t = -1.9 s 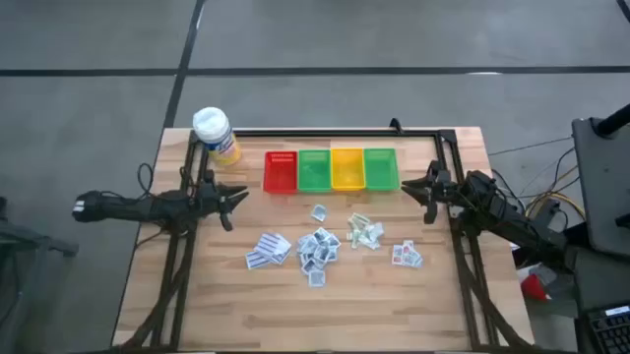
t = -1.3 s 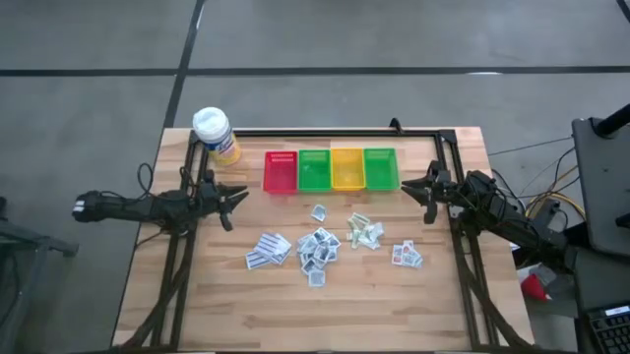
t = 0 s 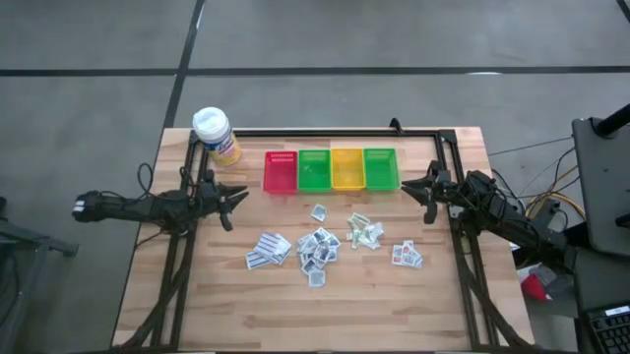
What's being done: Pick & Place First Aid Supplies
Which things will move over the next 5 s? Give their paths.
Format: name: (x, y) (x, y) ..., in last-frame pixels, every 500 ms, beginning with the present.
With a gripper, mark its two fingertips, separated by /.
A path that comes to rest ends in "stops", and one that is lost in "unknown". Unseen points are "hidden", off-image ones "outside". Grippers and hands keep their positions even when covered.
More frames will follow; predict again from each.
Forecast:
robot's right gripper: (400, 187)/(401, 184) (400, 188)/(401, 183) (402, 184)/(402, 181) (414, 174)/(413, 170) (403, 170)/(404, 167) (377, 187)/(377, 183) (374, 196)/(373, 189) (374, 201)/(372, 191) (379, 210)/(377, 200) (402, 240)/(400, 230) (398, 257)/(395, 247)

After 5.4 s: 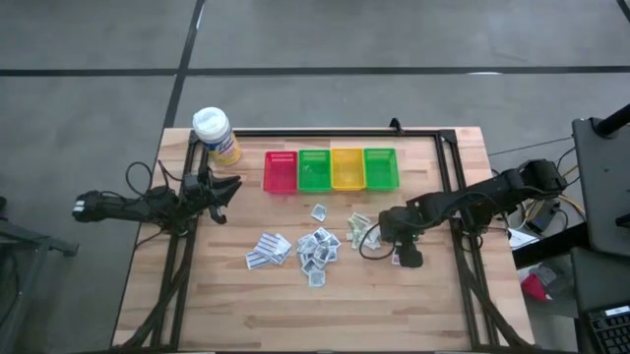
robot's right gripper: (396, 253)/(394, 243) (398, 252)/(396, 241) (397, 253)/(396, 242) (397, 252)/(396, 243) (395, 248)/(395, 244) (395, 246)/(395, 245) (395, 246)/(395, 246) (396, 244)/(396, 244) (393, 233)/(393, 233) (393, 234)/(393, 231) (393, 239)/(394, 230)

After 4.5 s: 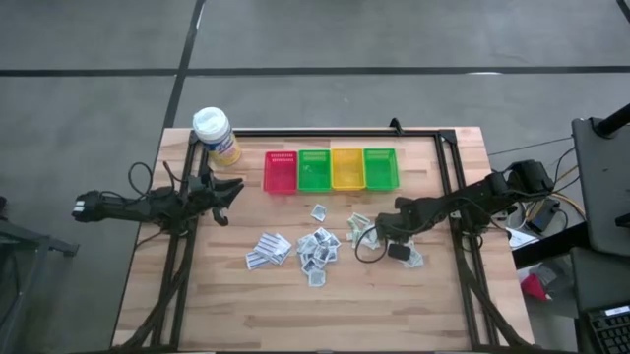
small white packet with red print: hidden hidden hidden hidden hidden hidden hidden (390, 244) (387, 244) (383, 244) (375, 239)
robot's right gripper: (393, 234)/(393, 231) (393, 239)/(394, 230) (391, 242)/(392, 232) (396, 244)/(397, 235) (396, 242)/(397, 237) (396, 240)/(396, 240) (394, 236)/(394, 236) (394, 235)/(394, 235) (382, 239)/(382, 239) (380, 240)/(380, 240) (374, 236)/(374, 236)

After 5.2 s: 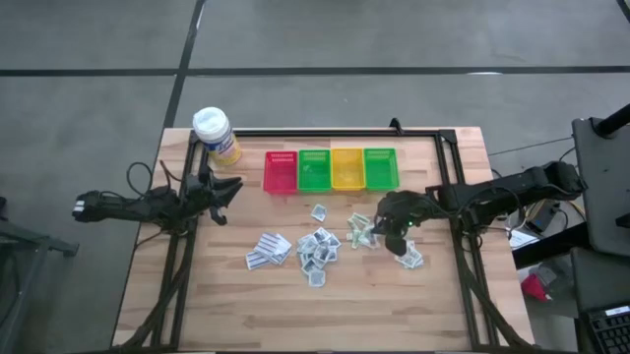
small white packet with red print: (370, 236) (352, 221) (327, 204) (298, 183) (288, 175) (283, 170) (283, 172) (285, 172) (285, 172) (285, 172) hidden
robot's left gripper: (245, 182)/(247, 187) (245, 182)/(247, 186) (248, 186)/(248, 191) (259, 186)/(260, 191) (272, 188)/(274, 193) (279, 183)/(281, 188) (276, 172)/(279, 175) (278, 173)/(281, 176) (278, 171)/(283, 176) (280, 166)/(286, 171) (289, 166)/(295, 171)
robot's right gripper: (371, 232)/(371, 232) (354, 219)/(354, 219) (320, 200)/(320, 200) (294, 176)/(294, 176) (285, 160)/(285, 160) stops

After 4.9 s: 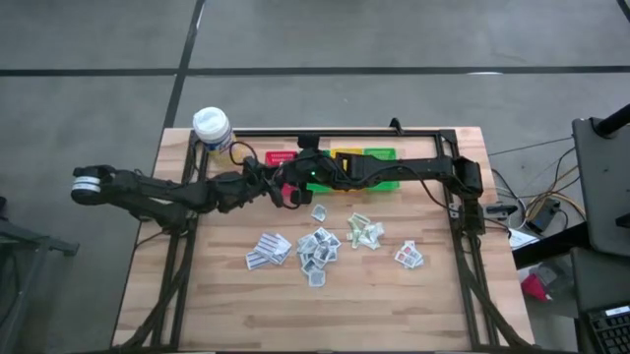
robot's left gripper: (288, 165)/(294, 171) (289, 168)/(294, 172) (289, 171)/(291, 174) (292, 176)/(292, 176) (291, 176)/(291, 176) (289, 177)/(289, 177) (288, 177)/(288, 177) (277, 170)/(277, 170) (282, 173)/(282, 173) stops
robot's right gripper: (285, 162)/(285, 162) (288, 159)/(288, 159) (289, 159)/(289, 159) (289, 160)/(289, 160) (291, 162)/(291, 162) (289, 167)/(289, 167) (295, 170)/(296, 160) (332, 171)/(333, 159) (347, 172)/(349, 161) (368, 177)/(372, 167) (377, 181)/(381, 170)

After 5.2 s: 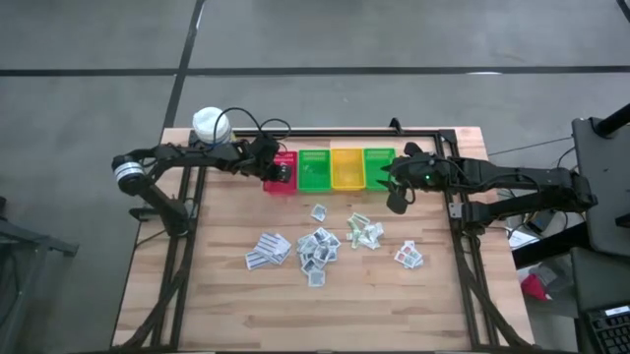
robot's left gripper: (283, 177)/(283, 177) (281, 175)/(283, 175) (280, 168)/(286, 170) (276, 163)/(282, 165) (281, 170)/(285, 174) (274, 172)/(278, 176) (270, 166)/(273, 171) stops
robot's right gripper: (377, 181)/(380, 170) (377, 181)/(380, 170) (377, 181)/(380, 170) (377, 181)/(381, 171) (380, 198)/(382, 187) (410, 228)/(410, 218) (418, 249)/(418, 238) (408, 256)/(407, 245) (408, 261)/(408, 250) stops

